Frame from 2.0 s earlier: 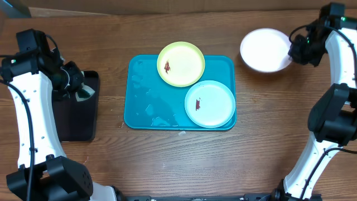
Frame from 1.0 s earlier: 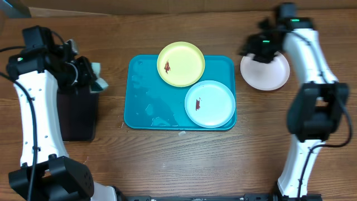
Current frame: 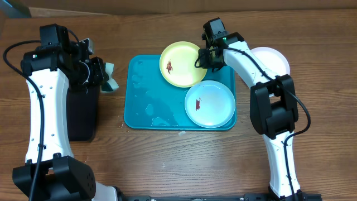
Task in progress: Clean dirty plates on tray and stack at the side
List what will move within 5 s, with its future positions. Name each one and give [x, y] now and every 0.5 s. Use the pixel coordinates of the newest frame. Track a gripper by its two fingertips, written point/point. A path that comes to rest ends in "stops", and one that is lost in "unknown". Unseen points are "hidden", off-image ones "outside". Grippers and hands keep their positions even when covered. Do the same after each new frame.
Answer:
yellow plate: [184, 64] [169, 79] [156, 93] [154, 95] [153, 97] [151, 100] stops
green sponge: [109, 79] [122, 80] [139, 82] [151, 89] [151, 92] [150, 98] [138, 92] [132, 88] [130, 89] [128, 89] [155, 94]
robot's left gripper: [107, 78]/[107, 78] [110, 74]/[110, 74] [138, 82]/[138, 82] [151, 89]/[151, 89] [151, 93]/[151, 93] [148, 99]/[148, 99] [128, 101]/[128, 101] [145, 82]/[145, 82] [149, 100]/[149, 100] [123, 90]/[123, 90] [154, 92]/[154, 92]
robot's right gripper: [204, 63]/[208, 63] [190, 73]/[190, 73] [179, 90]/[179, 90] [177, 93]/[177, 93] [177, 95]/[177, 95] [175, 98]/[175, 98] stops

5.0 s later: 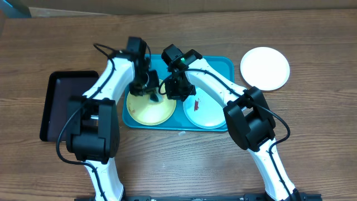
yellow plate: [151, 102] [152, 103] [166, 82] [176, 64] [177, 54] [174, 47] [210, 44] [256, 42] [278, 50] [267, 66] [265, 69]
green sponge: [155, 94] [138, 105] [125, 81] [124, 72] [124, 74] [124, 78] stops
robot's left gripper: [154, 92]/[154, 92] [133, 106]/[133, 106] [119, 79]/[119, 79] [121, 67]/[121, 67] [122, 79]/[122, 79] [121, 78]/[121, 78] [121, 78]/[122, 78] stops
robot's right gripper: [176, 98]/[176, 98] [177, 98]/[177, 98] [189, 75]/[189, 75] [203, 48]/[203, 48] [184, 38]/[184, 38] [187, 36]/[187, 36] [206, 43]/[206, 43] [299, 40]/[299, 40] [301, 61]/[301, 61] [279, 73]/[291, 81] [244, 70]/[258, 73]

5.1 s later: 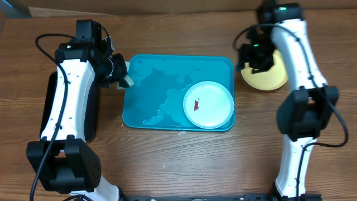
light blue plate: [209, 105] [209, 105] [209, 105] [203, 105] [184, 104] [184, 104] [184, 104] [184, 104] [179, 103] [172, 99] [170, 98]
green sponge: [126, 77] [126, 77] [126, 77] [126, 77] [126, 77] [126, 77] [126, 77] [126, 77] [126, 77] [144, 78] [165, 89]
robot's left gripper: [123, 75]/[123, 75] [123, 75]/[123, 75] [123, 75]/[123, 75] [124, 75]/[124, 75] [124, 75]/[124, 75] [124, 75]/[124, 75] [124, 75]/[124, 75] [124, 76]/[124, 76] [124, 75]/[124, 75] [147, 75]/[147, 75] [161, 91]/[161, 91]
robot's right gripper: [235, 72]/[249, 73] [225, 89]/[235, 87] [220, 90]/[230, 87] [216, 97]/[223, 95] [196, 92]/[209, 91] [207, 99]/[220, 101] [202, 106]/[214, 108] [198, 105]/[209, 107] [201, 107]/[203, 107] [195, 99]/[195, 99] [194, 96]/[194, 96]

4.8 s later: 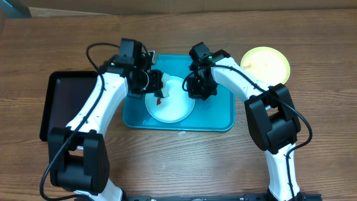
light blue plate: [170, 99] [170, 96] [170, 98] [169, 100] [168, 103] [168, 103] [168, 103] [167, 100] [171, 99] [169, 100] [182, 86]
green sponge: [162, 85] [168, 93] [172, 95] [167, 94] [148, 92] [161, 95] [164, 99] [146, 99] [168, 96] [151, 104] [142, 93]
robot's left gripper: [161, 85]/[161, 85] [168, 92]/[168, 92] [172, 92]/[172, 92] [170, 98]/[170, 98] [141, 96]/[141, 96] [164, 85]/[164, 85] [165, 99]/[165, 99] [143, 96]/[143, 96] [167, 95]/[167, 95] [145, 104]/[145, 104] [127, 81]/[128, 81]
robot's right gripper: [194, 97]/[194, 97] [194, 96]/[194, 96] [194, 97]/[194, 97] [193, 98]/[193, 98] [191, 100]/[191, 100] [192, 100]/[192, 100] [193, 100]/[193, 100] [192, 99]/[192, 99] [196, 98]/[196, 98] [194, 98]/[194, 98] [201, 87]/[201, 87]

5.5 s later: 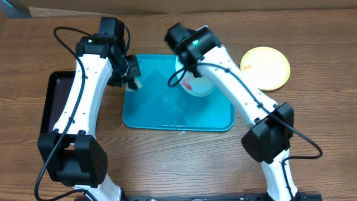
light blue plate: [195, 73] [192, 65] [193, 60] [230, 60] [272, 60] [265, 68] stops
green sponge: [133, 82] [133, 84] [135, 84] [135, 84] [135, 84] [129, 86] [80, 96] [73, 102] [80, 107] [76, 106] [80, 108]
robot's left gripper: [131, 78]/[132, 78] [133, 81]/[133, 81] [133, 81]/[133, 81] [133, 81]/[133, 81] [134, 80]/[134, 80] [132, 81]/[132, 81] [70, 96]/[70, 96] [69, 95]/[69, 95] [76, 108]/[81, 102] [65, 102]/[70, 96] [72, 109]/[75, 106]
robot's right gripper: [218, 62]/[218, 62] [206, 53]/[206, 53] [208, 54]/[208, 54] [280, 52]/[280, 52] [294, 72]/[294, 72] [256, 76]/[268, 84] [203, 79]/[218, 82] [175, 91]/[191, 91] stops

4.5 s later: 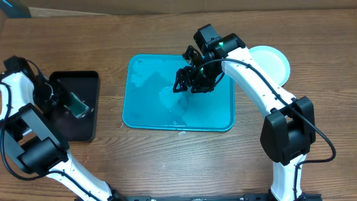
green sponge: [76, 106] [80, 108] [78, 108] [82, 110] [79, 111] [79, 112] stops
robot's left gripper: [65, 102]/[70, 96] [72, 109]/[75, 106] [70, 106]/[70, 106] [80, 105]/[80, 105] [76, 110]/[76, 110] [72, 107]/[72, 107] [75, 112]/[76, 112] [77, 112]/[77, 111] [83, 118]/[83, 118] [62, 99]/[62, 99] [44, 103]/[63, 86]
robot's right gripper: [175, 92]/[191, 91] [174, 91]/[191, 90] [174, 90]/[190, 89] [174, 90]/[190, 89] [176, 91]/[192, 90] [176, 90]/[193, 89] [176, 91]/[193, 90] [176, 91]/[193, 90] [176, 90]/[194, 89] [176, 87]/[197, 86] [197, 94]/[222, 90]

